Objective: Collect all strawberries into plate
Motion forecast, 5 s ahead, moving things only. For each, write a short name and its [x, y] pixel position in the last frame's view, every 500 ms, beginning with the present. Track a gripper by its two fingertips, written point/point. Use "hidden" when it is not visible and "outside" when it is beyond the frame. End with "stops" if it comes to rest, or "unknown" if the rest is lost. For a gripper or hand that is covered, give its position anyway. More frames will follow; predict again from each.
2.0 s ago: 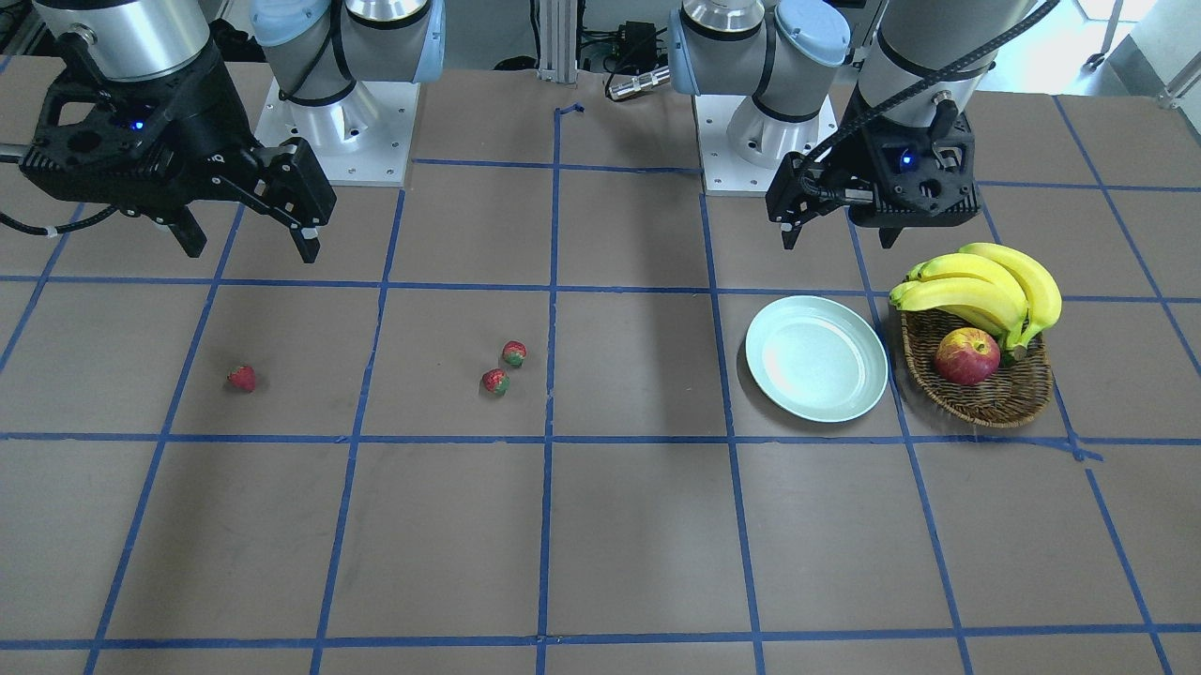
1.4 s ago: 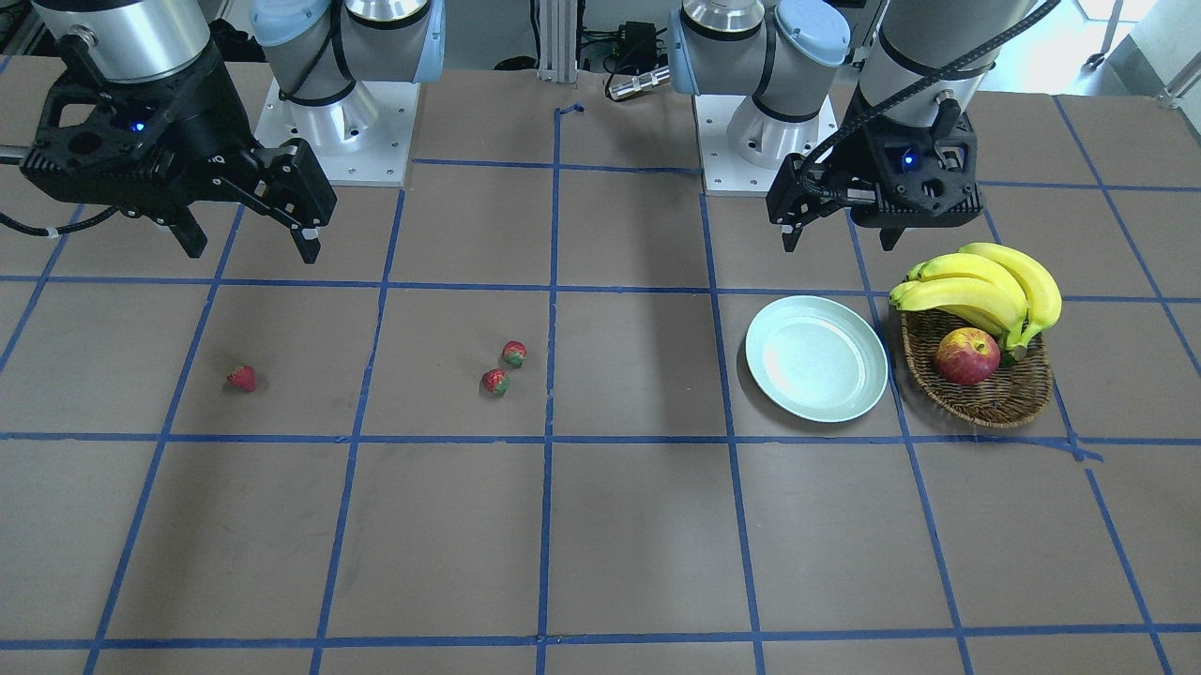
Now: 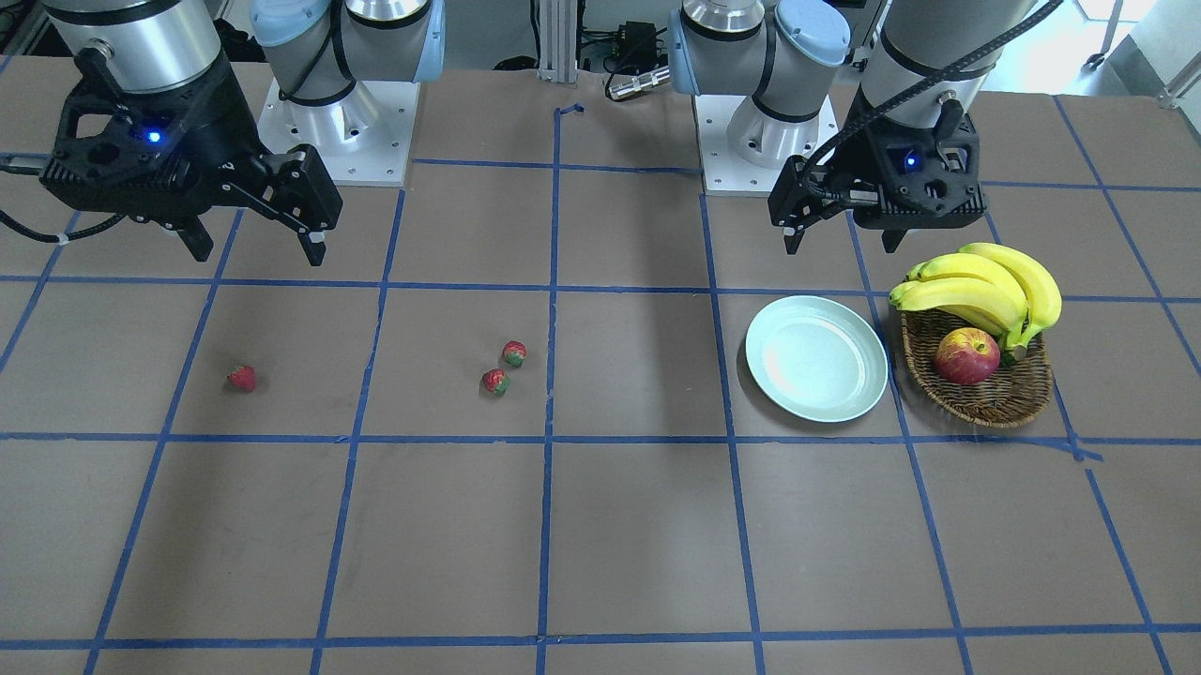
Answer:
red strawberry: [514, 354] [514, 354] hidden hidden hidden [521, 351] [534, 358] [551, 364] [588, 366] [613, 367] [613, 366]
robot's left gripper: [882, 247]/[793, 249] [882, 247]/[793, 248] [881, 247]/[792, 249] [879, 248]/[790, 250] [877, 246]/[788, 248] [879, 251]/[790, 253] [876, 245]/[786, 245] [870, 243]/[781, 243] [860, 249]/[774, 248] [863, 255]/[776, 254] [862, 263]/[776, 263]
robot's right gripper: [313, 259]/[208, 254] [397, 294]/[309, 290] [534, 349]/[464, 340] [542, 353]/[479, 343] [538, 351]/[481, 341] [531, 345]/[484, 338] [522, 354]/[504, 351] [574, 353]/[555, 352] [626, 348]/[608, 348] [635, 355]/[595, 354] [573, 371]/[505, 369]

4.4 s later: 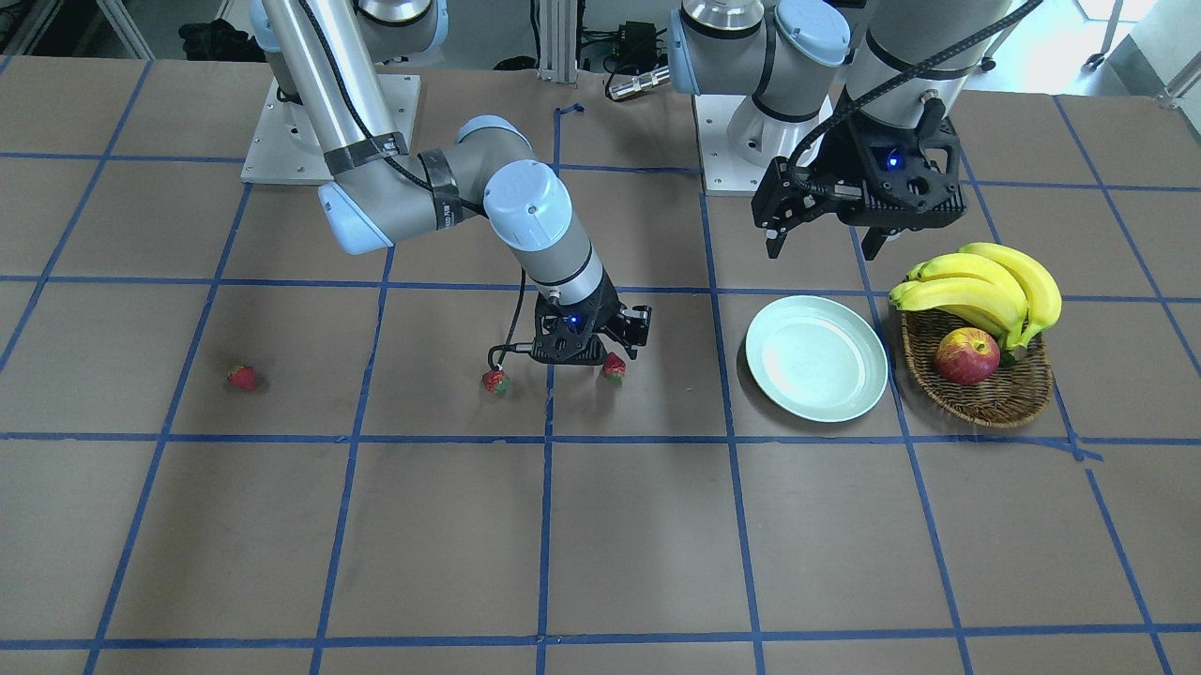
robot's left gripper: [861, 255]/[774, 254] [864, 260]/[777, 259] [867, 270]/[783, 271] [884, 282]/[803, 286] [881, 282]/[801, 287] [876, 270]/[793, 273] [835, 250]/[752, 248] [833, 254]/[750, 251] [851, 251]/[764, 249] [852, 239]/[766, 238] [856, 230]/[771, 231]
robot's right gripper: [629, 352]/[603, 352] [612, 362]/[546, 361] [504, 381]/[436, 378] [500, 380]/[434, 378] [512, 373]/[448, 372] [506, 373]/[459, 372] [488, 378]/[487, 378] [486, 382]/[486, 382] [502, 382]/[460, 381] [489, 397]/[443, 394] [485, 407]/[446, 403]

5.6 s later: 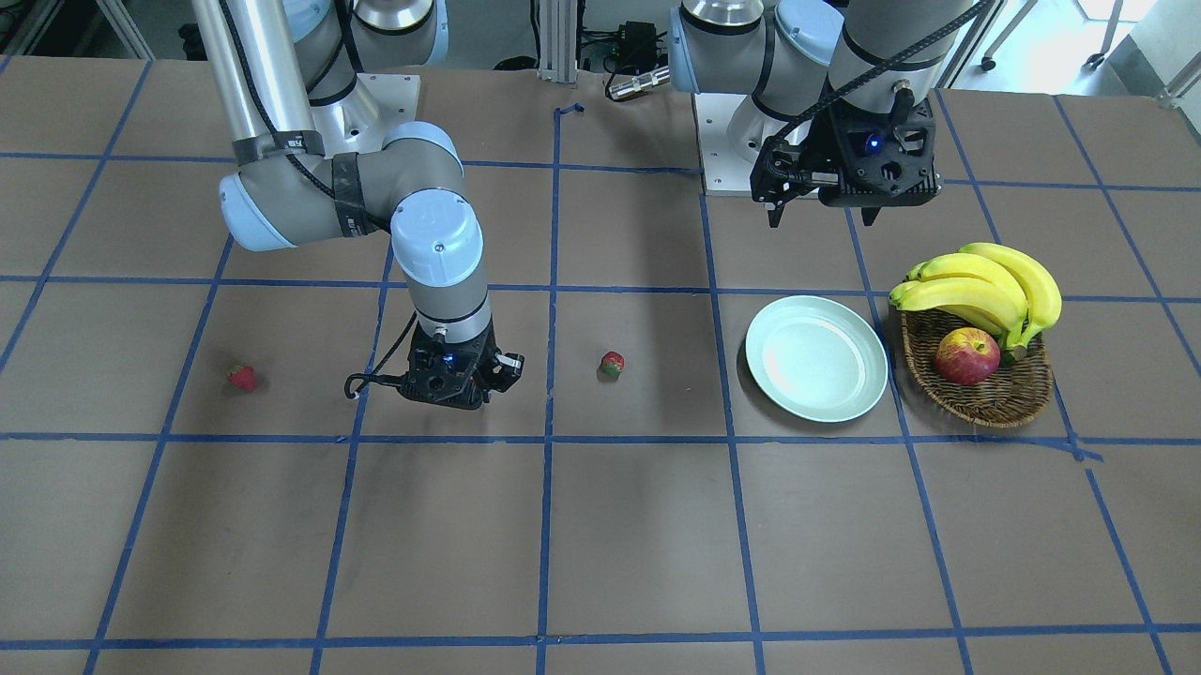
red strawberry: hidden hidden [599, 381] [588, 387] [568, 399] stops
red strawberry: [242, 379] [242, 379] [242, 379] [242, 379] [242, 379] [242, 379] [242, 379] [242, 379] [242, 379] [242, 379] [335, 377]
robot's left gripper: [861, 221]/[776, 223] [865, 218]/[779, 219] [862, 220]/[777, 220] [861, 219]/[775, 221] [849, 221]/[765, 221] [844, 222]/[761, 221] [840, 221]/[756, 219] [850, 223]/[764, 220] [855, 234]/[768, 231] [843, 237]/[758, 233] [842, 234]/[757, 229]
robot's right gripper: [487, 395]/[465, 391] [585, 362]/[564, 358] [611, 369]/[590, 366] [628, 377]/[575, 369] [541, 390]/[471, 384] [338, 388]/[263, 387] [274, 361]/[205, 360] [270, 364]/[203, 365] [267, 376]/[222, 379] [254, 377]/[229, 379] [344, 382]/[319, 386]

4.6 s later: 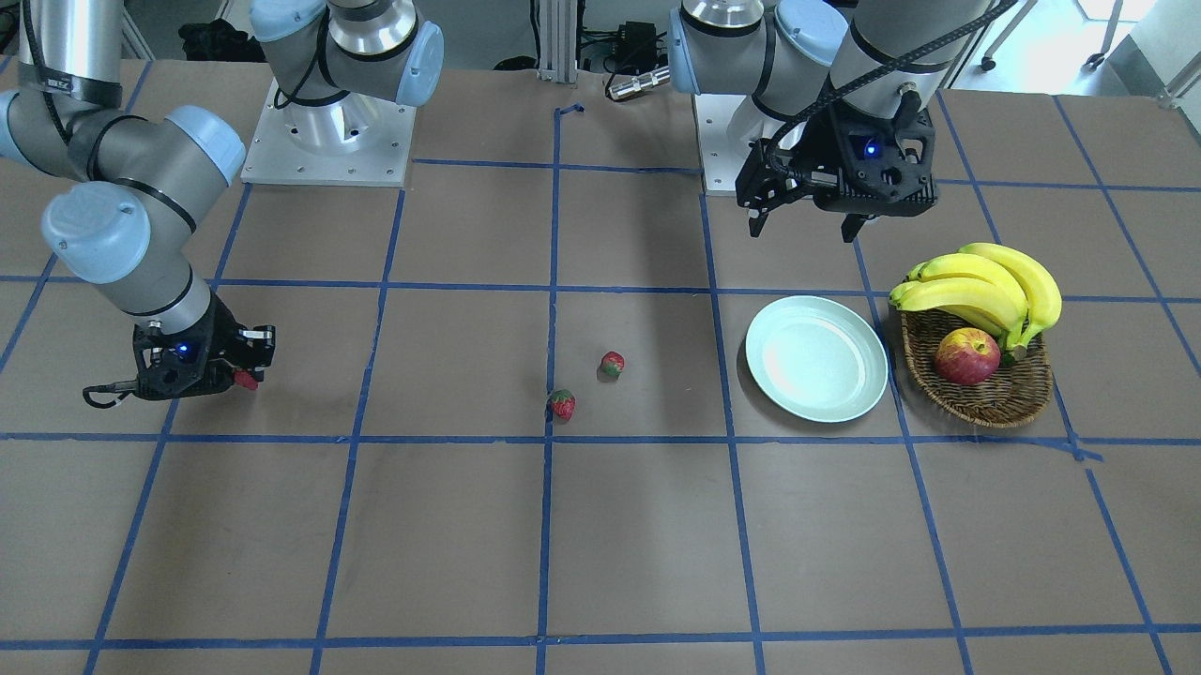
red strawberry: [242, 379] [367, 377] [493, 375] [617, 373] [623, 379] [628, 384] stops
robot's left gripper: [841, 237]/[756, 232] [842, 233]/[758, 228] [847, 228]/[762, 224] [857, 225]/[772, 224] [855, 225]/[770, 224] [853, 224]/[768, 223] [843, 227]/[760, 227] [821, 247]/[743, 245] [822, 289]/[746, 289] [754, 344]/[685, 346] [705, 344]/[643, 356]
robot's right gripper: [258, 376]/[234, 379] [398, 379]/[373, 382] [557, 372]/[534, 369] [627, 370]/[604, 366] [643, 364]/[621, 360] [646, 367]/[615, 362] [594, 386]/[532, 379] [405, 413]/[326, 406] [340, 311]/[247, 303] [359, 201]/[249, 214] [329, 206]/[218, 222]

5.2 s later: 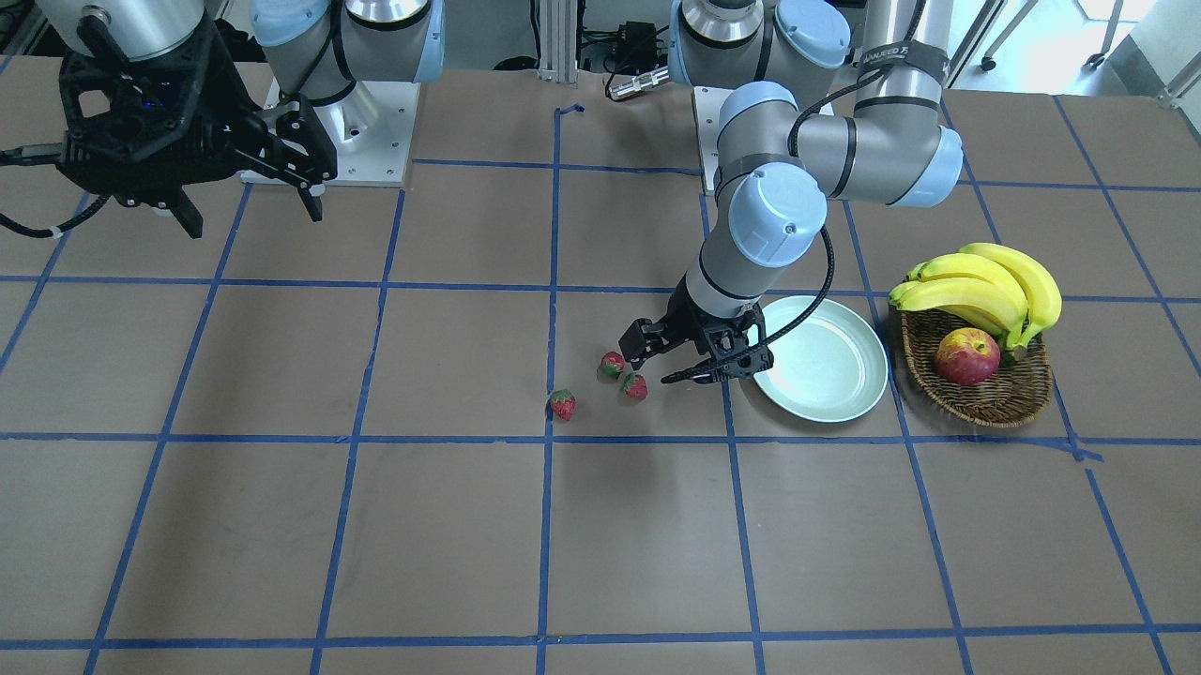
red strawberry: [632, 388] [632, 388] [632, 388] [644, 390] [684, 398] [709, 403] hidden hidden [814, 321] hidden hidden
robot's left gripper: [695, 350]/[635, 364] [668, 360]/[614, 383] [659, 365]/[610, 389] [646, 374]/[617, 389] [652, 394]/[633, 403] [765, 384]/[742, 392] [844, 351]/[822, 360] [850, 344]/[829, 352] [856, 344]/[821, 355] [826, 360]/[765, 378] [690, 372]/[628, 384]
robot's right gripper: [311, 213]/[200, 228] [300, 216]/[189, 229] [308, 237]/[200, 251] [310, 235]/[201, 249] [346, 244]/[233, 263] [355, 236]/[246, 255] [357, 241]/[248, 249] [359, 262]/[252, 266] [364, 272]/[261, 276] [361, 281]/[258, 284] [360, 260]/[257, 263]

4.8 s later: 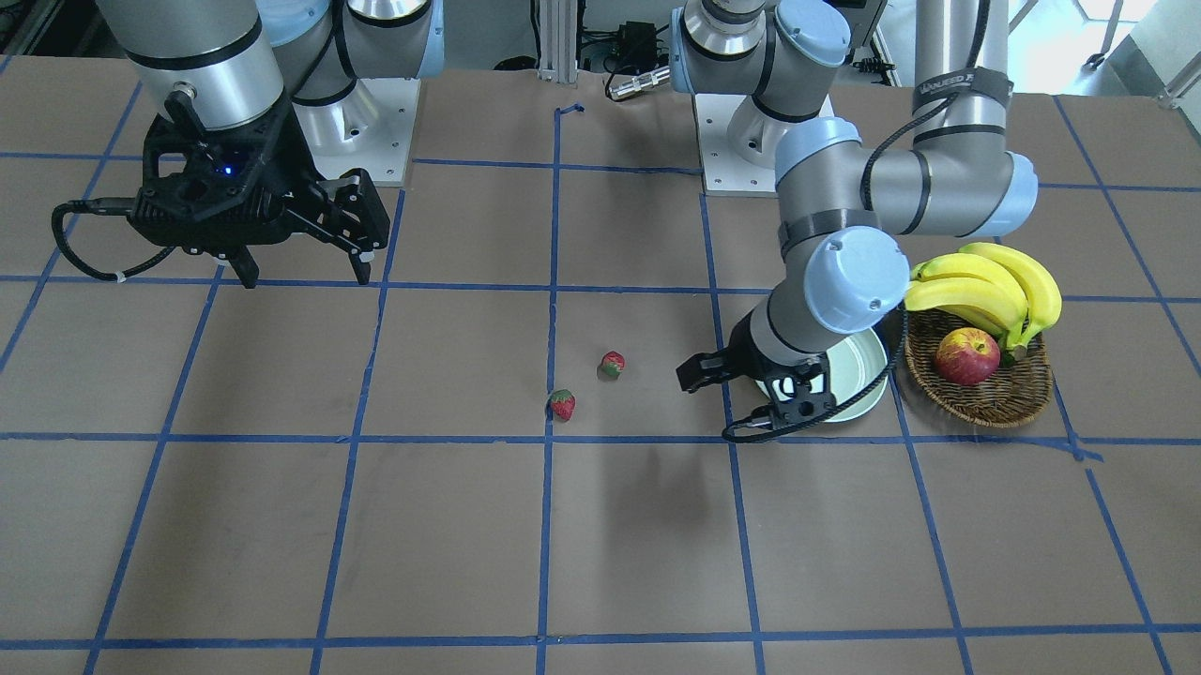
red strawberry: [612, 364] [612, 364] [612, 364] hidden hidden hidden hidden [833, 392] [844, 393] stops
robot's left gripper: [754, 370]/[692, 385] [653, 368]/[591, 374] [643, 361]/[586, 367] [624, 366]/[602, 369] [697, 391]/[675, 396] [807, 361]/[784, 366] [835, 352]/[813, 357] [846, 356]/[787, 367] [748, 381]/[684, 390] [647, 395]/[587, 411] [601, 395]/[545, 415]
robot's right gripper: [359, 277]/[255, 280] [364, 232]/[264, 234] [368, 219]/[270, 221] [358, 243]/[254, 246] [368, 207]/[271, 210] [362, 195]/[264, 196] [354, 230]/[249, 233] [353, 233]/[247, 236] [351, 244]/[247, 246] [349, 246]/[244, 248] [339, 247]/[235, 248]

